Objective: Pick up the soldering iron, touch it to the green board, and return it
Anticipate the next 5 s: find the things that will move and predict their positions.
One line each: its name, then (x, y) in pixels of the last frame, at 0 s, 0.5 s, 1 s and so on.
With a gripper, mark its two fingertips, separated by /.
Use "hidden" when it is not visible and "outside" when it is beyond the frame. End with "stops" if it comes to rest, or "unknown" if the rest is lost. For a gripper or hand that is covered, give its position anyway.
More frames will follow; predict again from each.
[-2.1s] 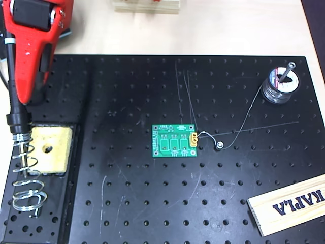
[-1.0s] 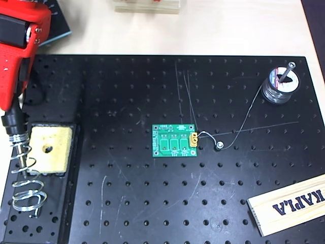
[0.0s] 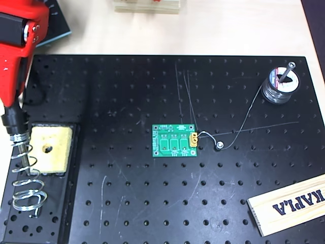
black soldering iron: (9, 91) (3, 44) (16, 12) (63, 6) (126, 37) (143, 62) (147, 69) (146, 72) (145, 77) (145, 80) (144, 81)
gripper: (11, 98)/(8, 100) (4, 58)/(1, 59) outside (76, 7)/(74, 8) (136, 50)/(134, 52) (153, 71)/(151, 73) (157, 80)/(156, 82) (157, 83)/(155, 85) (154, 89)/(152, 90) stops

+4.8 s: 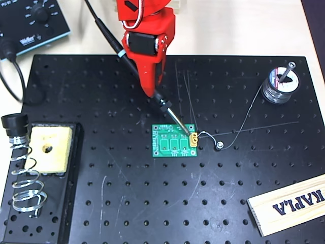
black soldering iron: (144, 81) (144, 81) (141, 75) (137, 70) (133, 75) (127, 87) (133, 95) (137, 97) (138, 91) stops
gripper: (154, 91)/(152, 93) (154, 91)/(152, 93) (154, 91)/(152, 93) (152, 86)/(151, 88) (139, 80)/(137, 82) (138, 99)/(137, 102) (144, 106)/(143, 108) (147, 107)/(146, 109) (149, 100)/(148, 102) stops

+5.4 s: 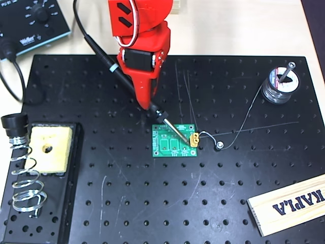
black soldering iron: (139, 92) (128, 84) (98, 61) (58, 26) (17, 15) (1, 24) (0, 36) (5, 52) (9, 70) (13, 88) (16, 88)
gripper: (149, 102)/(148, 104) (146, 98)/(145, 101) (112, 75)/(111, 77) (60, 34)/(57, 36) (19, 13)/(14, 14) outside outside (11, 57)/(6, 58) (23, 91)/(19, 93) (61, 120)/(60, 120) (64, 127)/(64, 127)

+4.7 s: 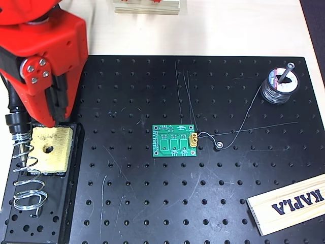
black soldering iron: (14, 89) (18, 87) (18, 87) (18, 87) (18, 87) (16, 88) (12, 90) (8, 94) (16, 92) stops
gripper: (61, 125)/(61, 125) (83, 132)/(83, 132) (101, 99)/(101, 99) (53, 76)/(31, 86) (28, 74)/(10, 80) (24, 76)/(11, 81) (18, 89)/(13, 91) (22, 96)/(17, 98) (52, 88)/(36, 95) (109, 53)/(109, 53) (131, 41)/(131, 41)

